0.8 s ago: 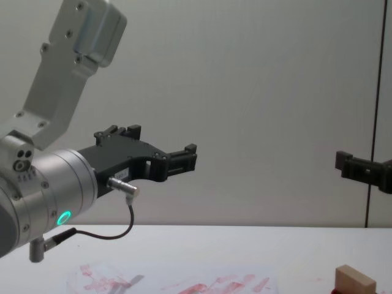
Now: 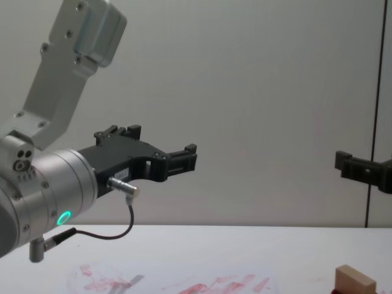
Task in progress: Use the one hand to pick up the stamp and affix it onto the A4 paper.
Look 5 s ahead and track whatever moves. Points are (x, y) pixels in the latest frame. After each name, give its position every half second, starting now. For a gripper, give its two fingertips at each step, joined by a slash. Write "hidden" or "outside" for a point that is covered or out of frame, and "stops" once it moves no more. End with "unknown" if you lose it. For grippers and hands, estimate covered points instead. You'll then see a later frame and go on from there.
wooden block stamp: (355, 284) (355, 284) (355, 284) (355, 284) (355, 284) (356, 283) (352, 275) (319, 245) (276, 238) (255, 254) (250, 268)
robot's right gripper: (336, 160)/(390, 150) (334, 192)/(385, 179) (337, 234)/(384, 215) (340, 265)/(385, 244) (338, 283)/(381, 262) (342, 287)/(367, 275) (346, 276)/(356, 271) (313, 236)/(323, 231) (264, 231)/(274, 226) (242, 256)/(252, 250) (237, 278)/(246, 272)

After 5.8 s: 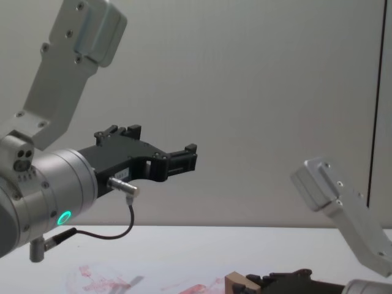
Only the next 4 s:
wooden block stamp: (243, 291) (246, 285) (270, 245) (309, 222) (338, 238) (351, 259) (358, 276) (360, 284) (360, 286)
robot's right gripper: (235, 293)/(245, 287) outside/(247, 288) (258, 233)/(268, 229) (304, 210)/(314, 207) (333, 235)/(343, 231) (346, 257)/(356, 252) (352, 277)/(362, 272) (343, 285)/(366, 273) (332, 254)/(375, 237)

